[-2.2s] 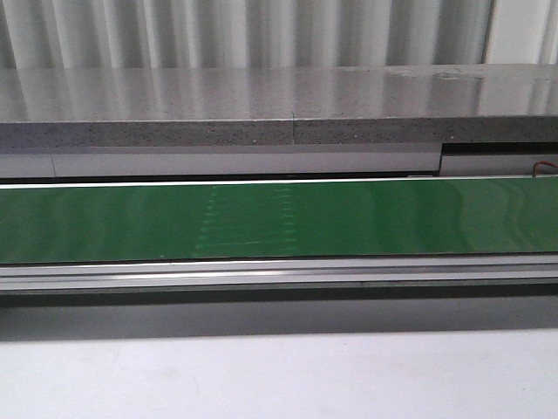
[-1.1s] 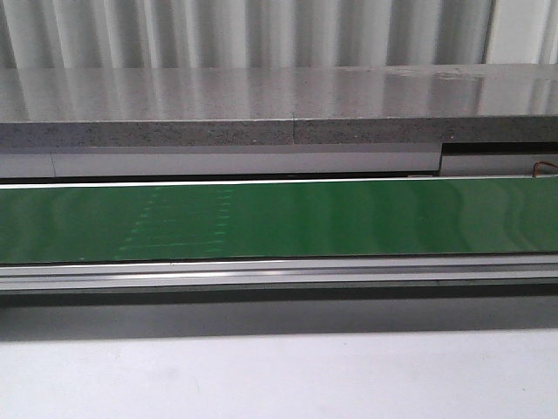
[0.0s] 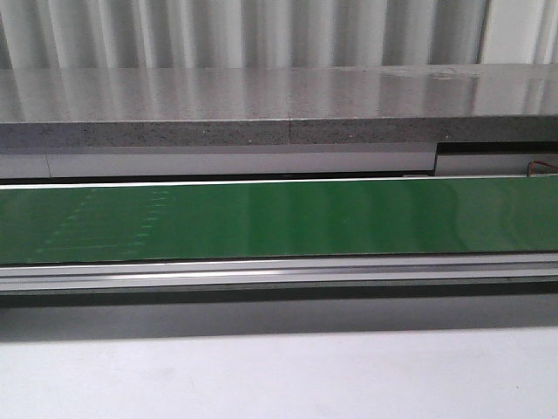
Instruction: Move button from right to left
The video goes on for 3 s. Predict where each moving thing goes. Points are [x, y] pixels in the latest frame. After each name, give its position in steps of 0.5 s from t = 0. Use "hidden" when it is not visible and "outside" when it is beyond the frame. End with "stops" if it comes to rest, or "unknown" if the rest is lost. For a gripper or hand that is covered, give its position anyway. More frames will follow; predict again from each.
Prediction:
yellow push button with black and blue body: hidden hidden hidden hidden [551, 192] [532, 199] [514, 200]

